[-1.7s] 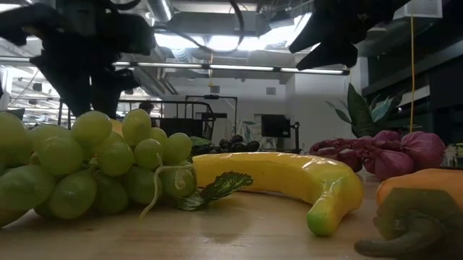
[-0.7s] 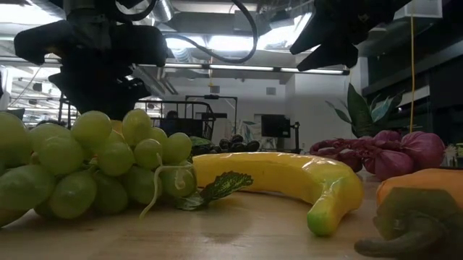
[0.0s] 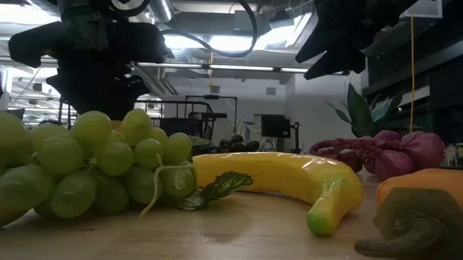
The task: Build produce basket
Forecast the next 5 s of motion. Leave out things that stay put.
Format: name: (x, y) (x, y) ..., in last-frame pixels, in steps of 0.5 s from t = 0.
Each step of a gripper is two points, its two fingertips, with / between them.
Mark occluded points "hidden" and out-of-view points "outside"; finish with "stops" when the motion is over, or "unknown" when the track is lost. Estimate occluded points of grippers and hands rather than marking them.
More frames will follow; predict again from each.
yellow starfruit: (109, 143) (125, 121) (142, 99) (154, 82) (145, 81) (137, 81) (145, 106) (157, 131) hidden hidden hidden
robot's left gripper: (128, 140)/(112, 139) (130, 137)/(123, 138) (129, 132)/(128, 132) (172, 51)/(172, 51) (143, 30)/(143, 30) (134, 58)/(134, 58) (136, 76)/(138, 77) (138, 74)/(142, 69) (118, 43)/(113, 26) (63, 17)/outside outside
robot's right gripper: (292, 71)/(299, 85) (292, 71)/(299, 85) (292, 71)/(299, 85) (294, 69)/(300, 86) (293, 70)/(300, 86) (293, 69)/(299, 85) (293, 69)/(299, 85) (292, 69)/(299, 85) (295, 70)/(298, 84) (298, 69)/(300, 84) (302, 65)/(303, 85)

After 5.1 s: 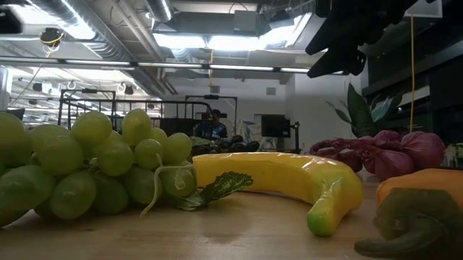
cluster of small orange fruits: hidden hidden hidden hidden hidden hidden hidden hidden (82, 25) (120, 40) (142, 69)
robot's left gripper: outside outside outside outside outside outside outside outside (25, 29)/(25, 29) (140, 33)/(140, 33) (151, 63)/(151, 63)

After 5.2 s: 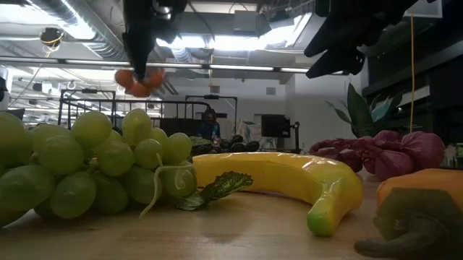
robot's left gripper: (140, 77)/(140, 77) (128, 91)/(129, 90) (112, 66)/(113, 64) (97, 28)/(93, 18) (99, 36)/(94, 22) (135, 40)/(124, 29) (137, 39)/(126, 28) (137, 40)/(125, 29) (136, 43)/(125, 33) stops
robot's right gripper: (300, 67)/(302, 85) (300, 67)/(303, 87) (306, 65)/(306, 87) (311, 73)/(311, 93) (312, 72)/(312, 93) (304, 64)/(304, 86) (294, 69)/(298, 86) (288, 79)/(293, 90) (242, 121)/(247, 126) (251, 120)/(262, 133) (265, 162)/(283, 168)

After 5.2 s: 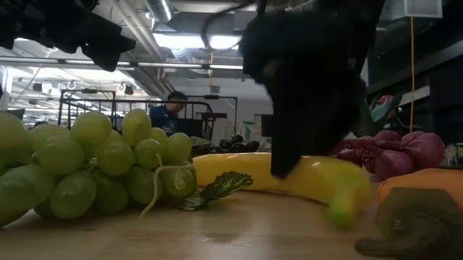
yellow banana: (289, 179) (283, 144) (278, 109) (248, 77) (212, 45) (188, 28) (184, 34) (184, 35) (176, 42) (178, 84) (188, 135)
robot's left gripper: (135, 44)/(124, 34) (135, 46)/(123, 36) (133, 53)/(121, 43) (133, 53)/(121, 42) (129, 60)/(117, 52) (111, 83)/(95, 76) (105, 54)/(85, 42) (109, 72)/(93, 63) (105, 63)/(91, 56) (105, 67)/(91, 59) (105, 68)/(91, 59)
robot's right gripper: (266, 188)/(286, 189) (266, 201)/(288, 199) (279, 150)/(288, 152) (235, 26)/(244, 26) (215, 53)/(221, 53) (190, 39)/(196, 41) (186, 47)/(191, 50) (186, 48)/(192, 51) (179, 48)/(184, 50) (168, 57)/(176, 61) (192, 42)/(201, 46)

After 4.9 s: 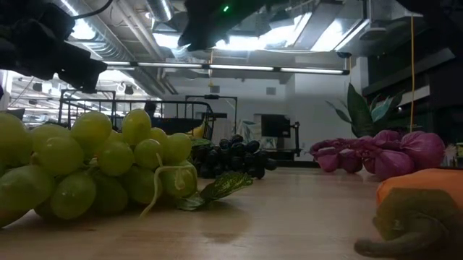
orange carrot: (425, 208) (425, 208) (425, 208) (425, 208) (425, 208) (425, 208) (425, 208) (425, 208) (423, 209) (394, 204) (328, 130)
robot's right gripper: (179, 45)/(189, 49) (251, 40)/(257, 45) (292, 44)/(296, 48) (324, 62)/(325, 63) (295, 109)/(299, 113) (279, 98)/(277, 111) (349, 54)/(327, 85) (406, 140)/(349, 157) outside/(388, 244) (396, 241)/(370, 236) (241, 112)/(243, 110)

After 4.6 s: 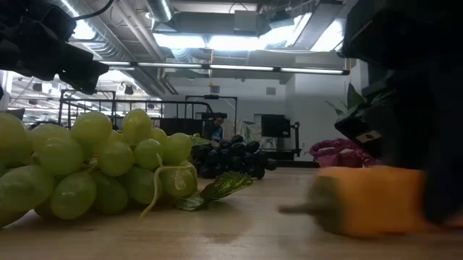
orange carrot: (387, 202) (313, 112) (239, 21) (203, 70) (181, 61) (173, 55) hidden hidden hidden hidden hidden
robot's right gripper: (367, 230)/(352, 227) (233, 78)/(236, 75) (230, 37)/(235, 33) (192, 73)/(195, 74) (172, 57)/(174, 61) (164, 48)/(169, 55) (162, 31)/(170, 50) outside/(176, 7) (190, 50)/(198, 68) (214, 69)/(228, 89) (196, 94)/(205, 106)

